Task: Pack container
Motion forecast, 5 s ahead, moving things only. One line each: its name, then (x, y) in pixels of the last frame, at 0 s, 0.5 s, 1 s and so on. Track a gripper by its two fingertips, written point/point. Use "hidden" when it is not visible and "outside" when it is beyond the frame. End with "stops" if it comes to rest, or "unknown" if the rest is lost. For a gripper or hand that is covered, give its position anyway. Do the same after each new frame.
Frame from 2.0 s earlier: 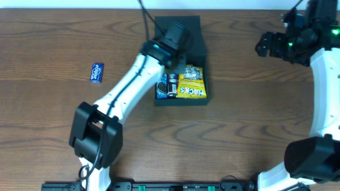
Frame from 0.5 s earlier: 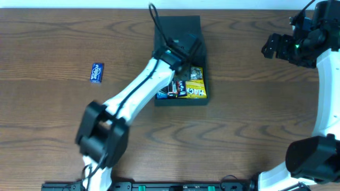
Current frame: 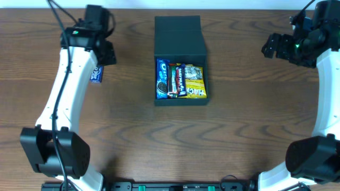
blue Eclipse gum pack: (97, 73) (97, 73) (97, 73) (97, 73) (97, 73) (97, 73) (97, 73) (97, 73) (119, 67) (155, 56) (183, 64)
robot's left gripper: (81, 62)/(103, 59) (83, 72)/(107, 72) (87, 70)/(108, 72) (86, 73)/(105, 74) (87, 72)/(105, 73) (88, 73)/(105, 73) (91, 73)/(103, 73) (92, 73)/(102, 73) (92, 73)/(100, 72) (135, 35)/(144, 35) (181, 63)/(190, 63)
robot's right gripper: (263, 50)/(290, 57) (263, 50)/(290, 57) (263, 50)/(290, 57) (263, 50)/(290, 57) (263, 50)/(290, 57) (263, 50)/(290, 57) (263, 50)/(290, 57) (263, 50)/(290, 57) (263, 50)/(290, 57) (264, 46)/(291, 53) (277, 47)/(304, 56)

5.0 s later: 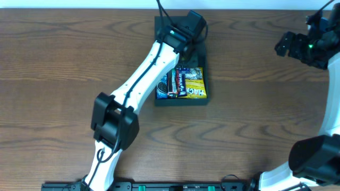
blue Eclipse gum pack: (183, 64) (190, 76) (196, 85) (196, 85) (196, 85) (196, 85) (197, 85) (197, 84) (194, 83) hidden hidden
dark green box with hinged lid: (181, 61) (181, 61) (181, 61) (181, 61) (181, 61) (181, 61) (181, 61) (181, 60) (180, 50) (180, 64) (179, 79)
robot's left gripper: (181, 63)/(190, 63) (190, 79)/(199, 79) (185, 80)/(201, 81) (161, 48)/(179, 45) (136, 35)/(136, 34) (151, 53)/(151, 53) (157, 53)/(157, 53) (157, 46)/(157, 46) (156, 24)/(157, 24) (154, 34)/(155, 34) (149, 37)/(149, 37)
robot's right gripper: (277, 47)/(304, 56) (280, 47)/(307, 57) (280, 47)/(307, 56) (268, 44)/(291, 53) (227, 46)/(227, 46) (209, 54)/(209, 54) (203, 51)/(203, 51) (199, 48)/(199, 48) (203, 28)/(203, 28) (209, 36)/(209, 36) (218, 44)/(218, 44)

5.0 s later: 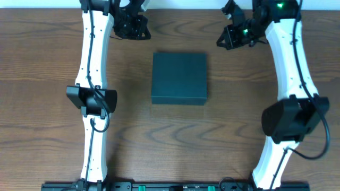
robot's left gripper: (149, 37)/(149, 37) (112, 13)/(112, 14) (95, 89)/(96, 89) (67, 142)/(104, 156) (66, 142)/(104, 156) (57, 144)/(97, 153) (74, 121)/(107, 125) (81, 120)/(110, 121) (85, 117)/(113, 118) stops
robot's right gripper: (218, 44)/(218, 44) (251, 7)/(251, 7) (280, 62)/(280, 62) (255, 135)/(287, 116) (253, 137)/(289, 116) stops

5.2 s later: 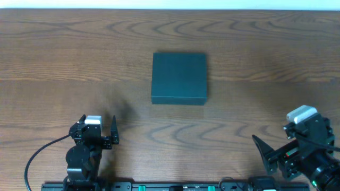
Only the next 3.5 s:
robot's right gripper: (254, 136)/(291, 115) (245, 144)/(280, 127) (231, 135)/(260, 121) (224, 133)/(249, 122) stops

